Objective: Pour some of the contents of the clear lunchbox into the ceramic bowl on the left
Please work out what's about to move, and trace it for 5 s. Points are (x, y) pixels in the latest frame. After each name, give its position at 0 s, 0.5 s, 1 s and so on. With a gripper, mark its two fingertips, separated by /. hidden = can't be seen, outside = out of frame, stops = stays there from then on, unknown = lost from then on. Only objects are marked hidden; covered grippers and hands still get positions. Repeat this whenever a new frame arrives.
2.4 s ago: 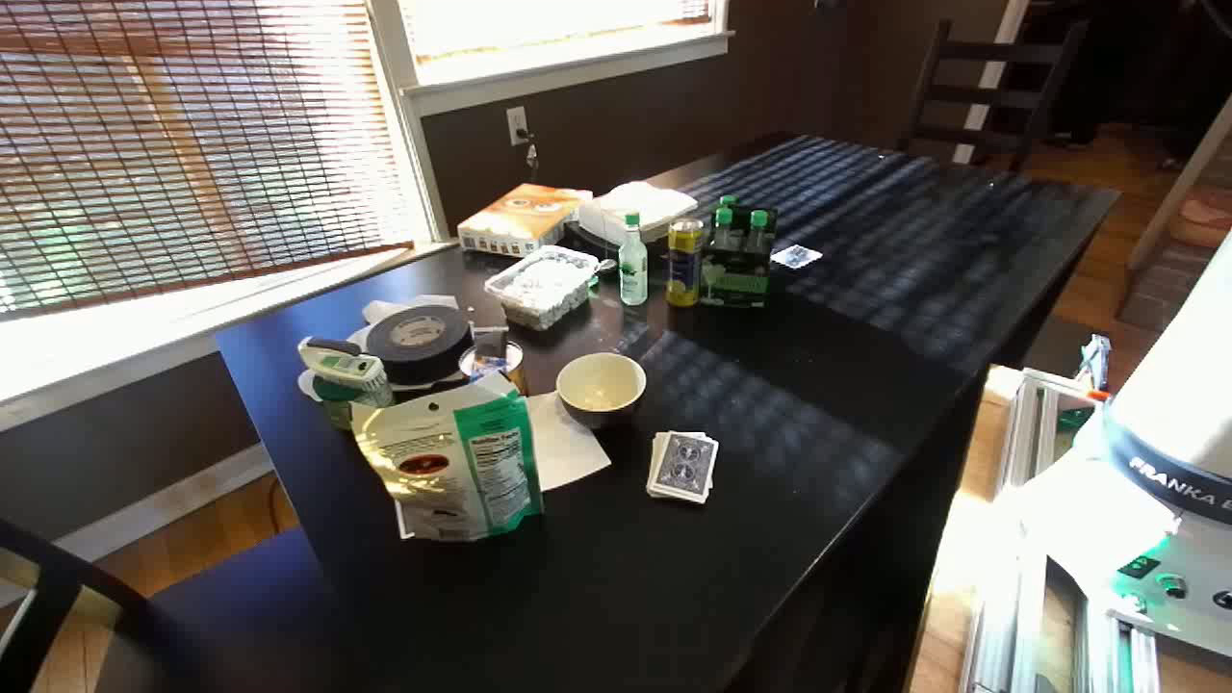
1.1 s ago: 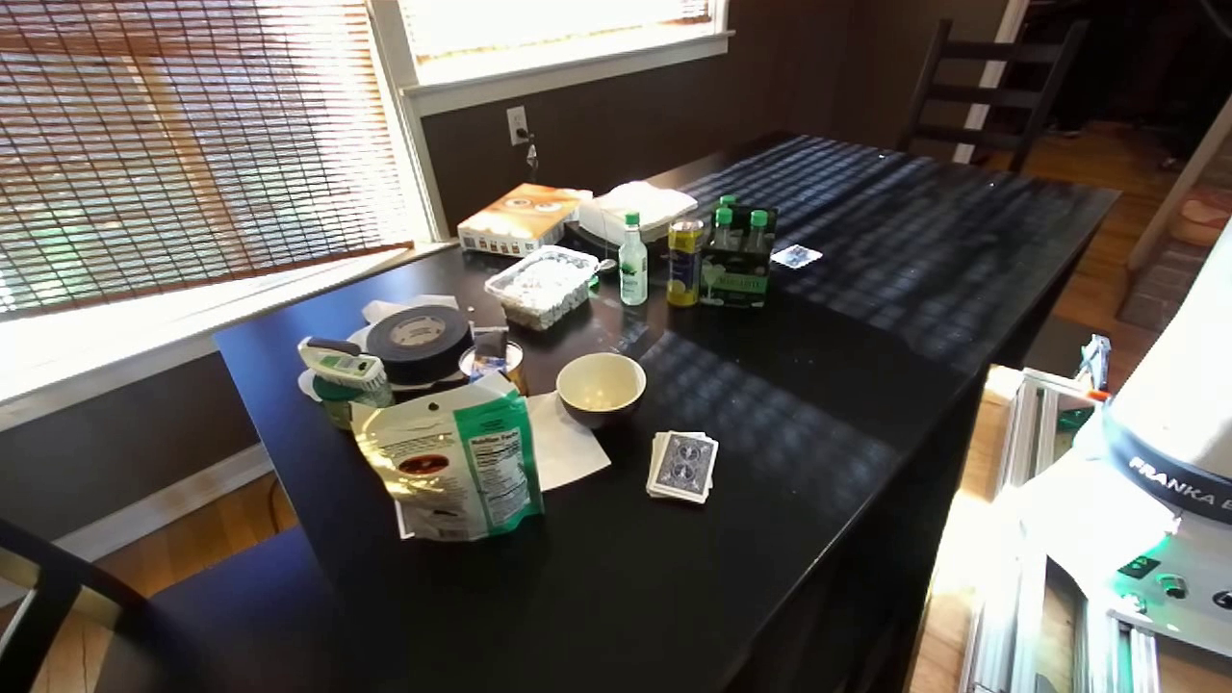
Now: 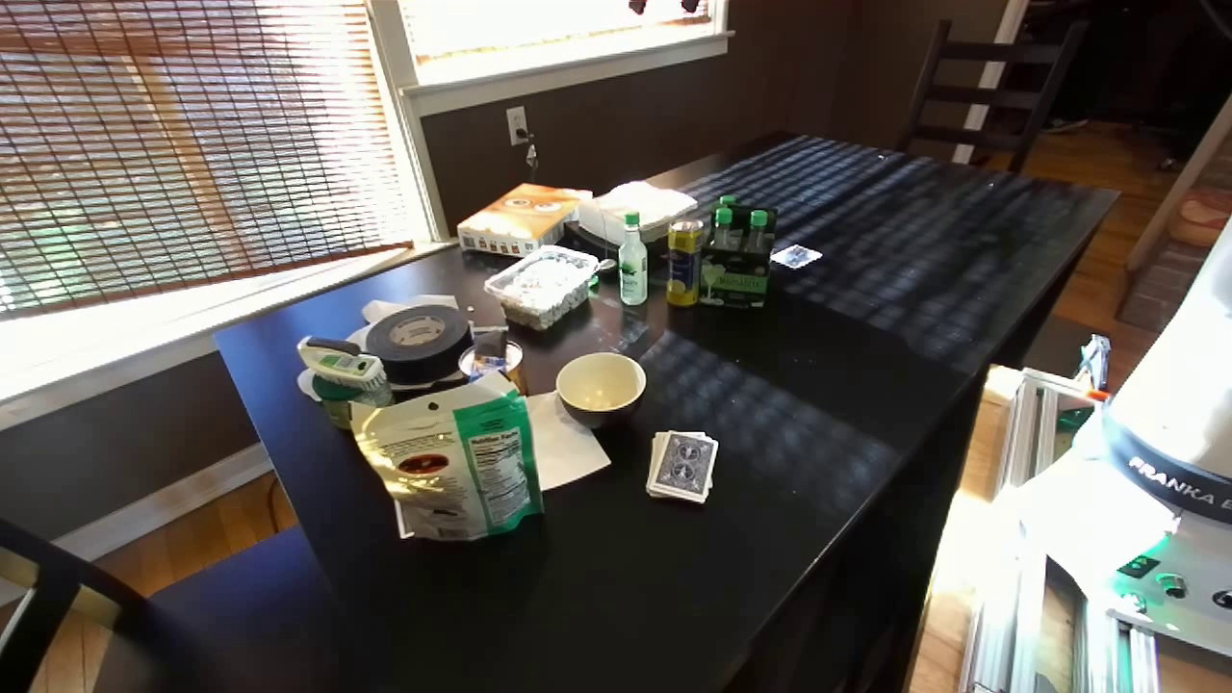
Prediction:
clear lunchbox with seeds: (543, 287) (543, 287) (543, 287) (543, 287) (543, 287) (543, 287) (543, 287) (542, 287) (540, 287) (529, 267) (513, 230)
gripper: (685, 6)/(636, 9) (665, 48)/(616, 54) (632, 122)/(591, 135) (635, 137)/(596, 143) (616, 175)/(579, 183) (608, 221)/(574, 230) (598, 239)/(565, 249) (589, 259)/(570, 265) (584, 270)/(582, 270) (566, 242)/(565, 242) (552, 205)/(550, 204)

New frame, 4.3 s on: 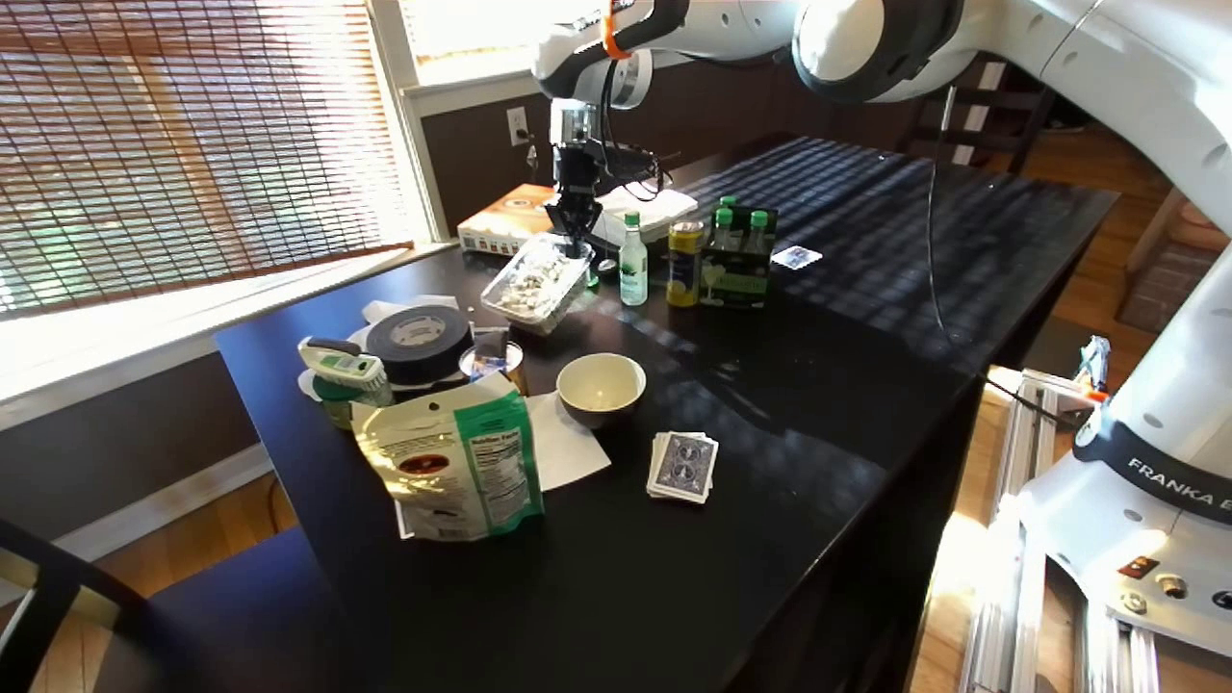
clear lunchbox with seeds: (537, 283) (514, 234) (515, 227) (518, 223) (544, 236) (563, 255) (568, 262) (597, 262) (618, 263) stops
gripper: (575, 257)/(574, 258) (554, 213)/(552, 213) (542, 195)/(541, 194) (551, 199)/(549, 198) (596, 218)/(594, 218) (618, 245)/(617, 244) (611, 233)/(610, 233) (647, 218)/(646, 217) (674, 258)/(673, 257) stops

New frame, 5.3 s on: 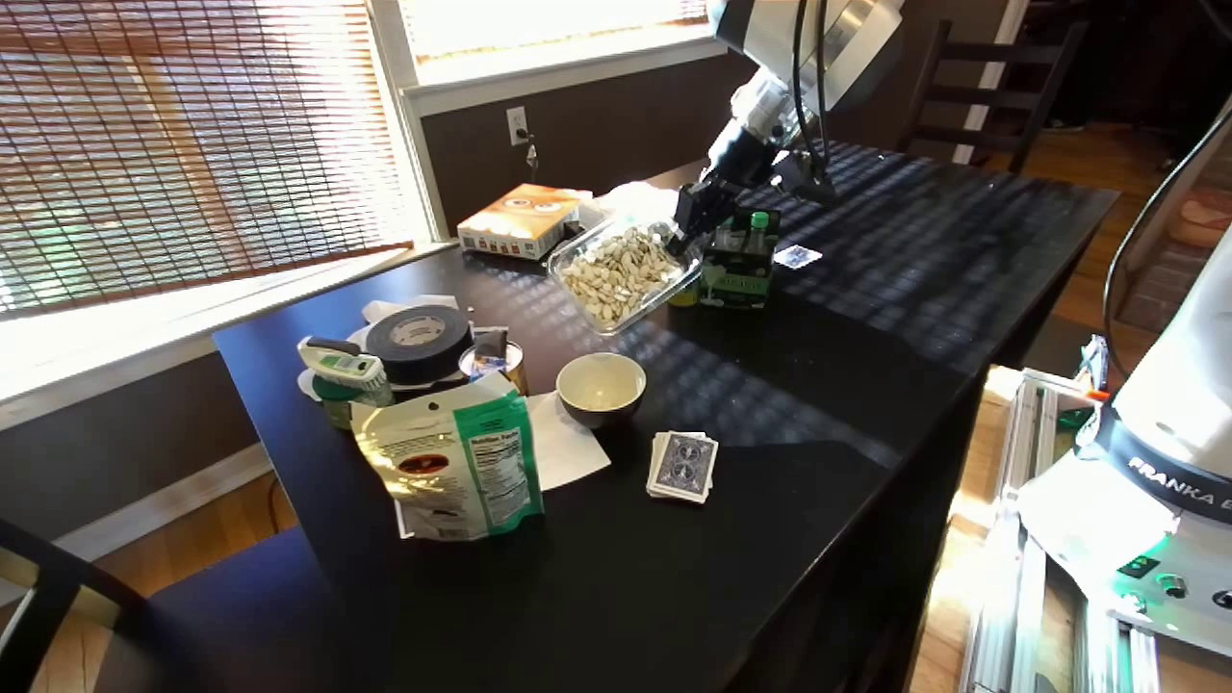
gripper: (673, 253)/(671, 253) (669, 248)/(668, 248) (664, 247)/(663, 247) (667, 261)/(666, 261) (666, 262)/(665, 263) (659, 262)/(658, 262) (671, 259)/(669, 260) (669, 265)/(668, 266) (662, 264)/(661, 266) (656, 259)/(655, 260) (648, 248)/(647, 249)

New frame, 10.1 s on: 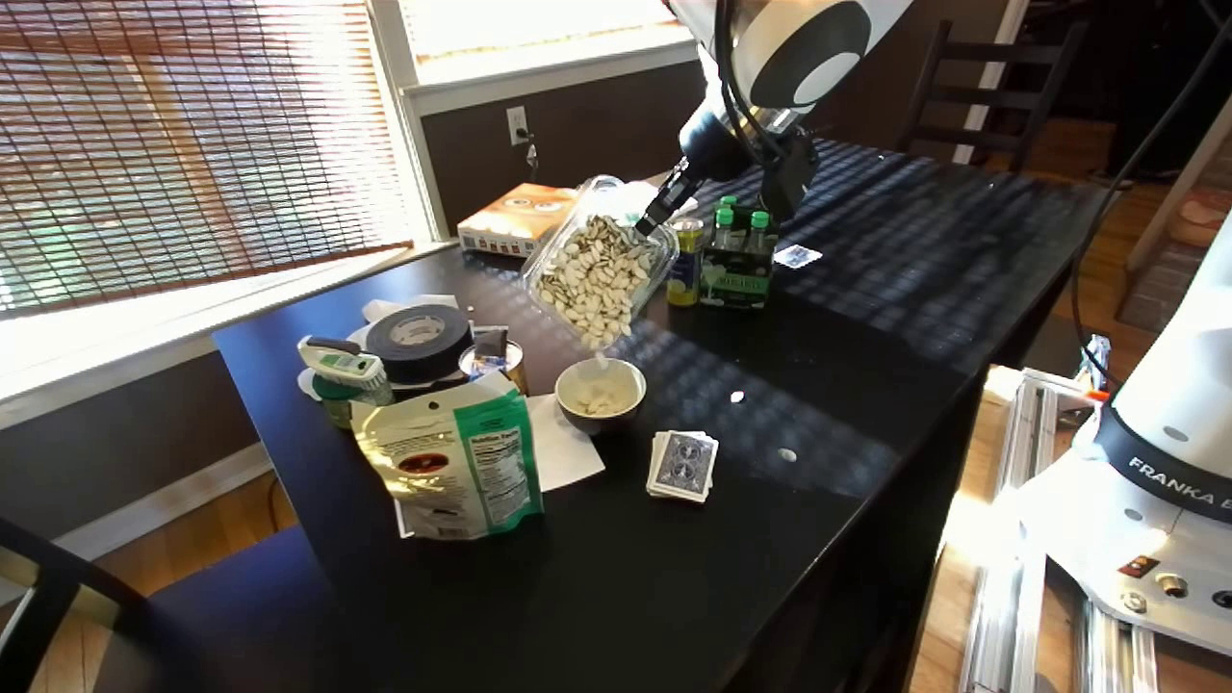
clear lunchbox with seeds: (599, 266) (598, 269) (594, 265) (588, 253) (588, 248) (585, 258) (564, 275) (537, 289) (512, 302) stops
gripper: (642, 228)/(641, 230) (647, 244)/(646, 245) (651, 269)/(649, 269) (636, 243)/(635, 242) (640, 247)/(639, 246) (638, 260)/(636, 258) (619, 276)/(617, 274) (585, 298)/(583, 296) (565, 304)/(558, 298) (596, 294)/(564, 280) (647, 284)/(603, 275)

